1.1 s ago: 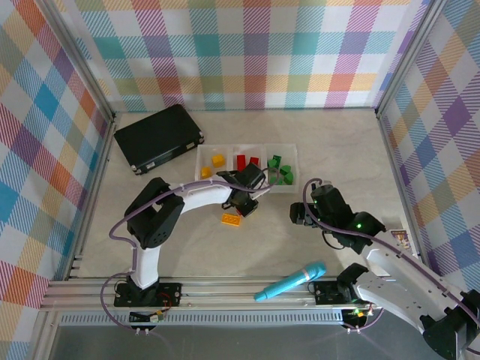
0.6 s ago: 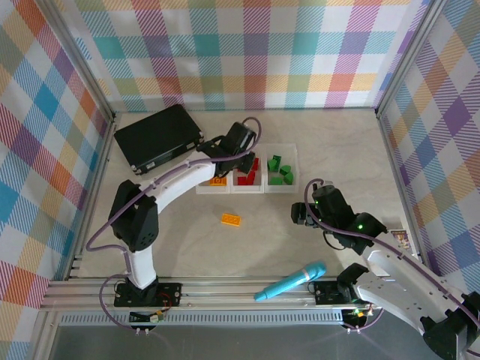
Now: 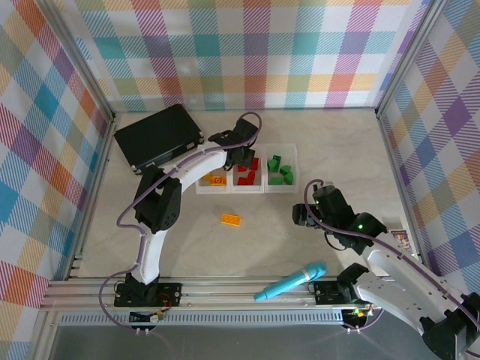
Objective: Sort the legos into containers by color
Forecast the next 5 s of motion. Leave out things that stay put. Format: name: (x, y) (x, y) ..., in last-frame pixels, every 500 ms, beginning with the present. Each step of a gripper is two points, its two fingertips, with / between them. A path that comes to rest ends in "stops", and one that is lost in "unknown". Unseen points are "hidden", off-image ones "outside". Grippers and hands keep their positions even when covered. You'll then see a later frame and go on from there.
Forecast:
long orange-yellow lego brick: (231, 220) hidden hidden hidden hidden hidden hidden hidden hidden hidden (220, 171)
robot's left gripper: (232, 154)/(247, 158) (211, 147)/(236, 151) (192, 222)/(218, 212) (203, 229)/(221, 210) (229, 226)/(242, 206) (229, 224)/(239, 210) (228, 223)/(234, 217) (221, 208)/(227, 204) (194, 162)/(202, 159) (205, 159)/(212, 156) (210, 163)/(225, 159)
robot's right gripper: (298, 210)/(321, 210) (298, 210)/(322, 211) (288, 215)/(311, 215) (287, 222)/(310, 221) (286, 225)/(308, 224) (288, 225)/(310, 224) (289, 225)/(311, 223) (290, 225)/(312, 224) (288, 225)/(310, 224) (288, 220)/(309, 219) (292, 216)/(314, 214)

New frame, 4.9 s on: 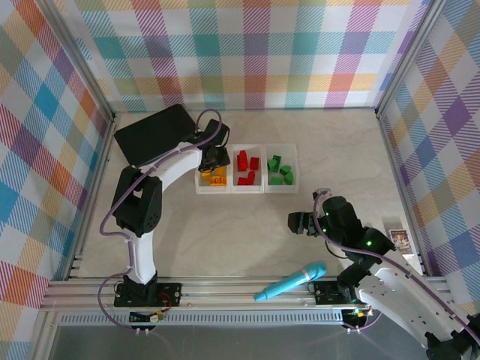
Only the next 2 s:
robot's left gripper: (210, 163)/(222, 160) (196, 153)/(217, 147) (160, 183)/(185, 178) (134, 192)/(162, 184) (142, 190)/(168, 184)
robot's right gripper: (291, 216)/(313, 214) (294, 213)/(320, 211) (313, 195)/(341, 199) (324, 175)/(352, 178) (327, 172)/(353, 175)

